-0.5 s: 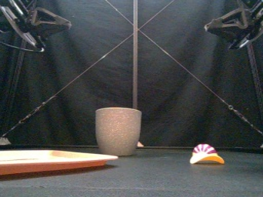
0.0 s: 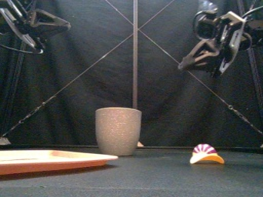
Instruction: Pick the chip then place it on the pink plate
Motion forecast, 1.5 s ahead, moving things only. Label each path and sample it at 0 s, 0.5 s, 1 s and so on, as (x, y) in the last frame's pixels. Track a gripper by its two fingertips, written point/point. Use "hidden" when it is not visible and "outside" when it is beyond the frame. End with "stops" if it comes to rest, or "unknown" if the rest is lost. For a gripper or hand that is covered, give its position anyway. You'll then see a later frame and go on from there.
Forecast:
left gripper: (70, 26)/(69, 28) (68, 32)/(67, 33) (67, 37)/(66, 38) (67, 37)/(66, 39)
right gripper: (179, 67)/(181, 69) (187, 114)/(193, 122) (199, 130)/(207, 145) (202, 142)/(203, 152)

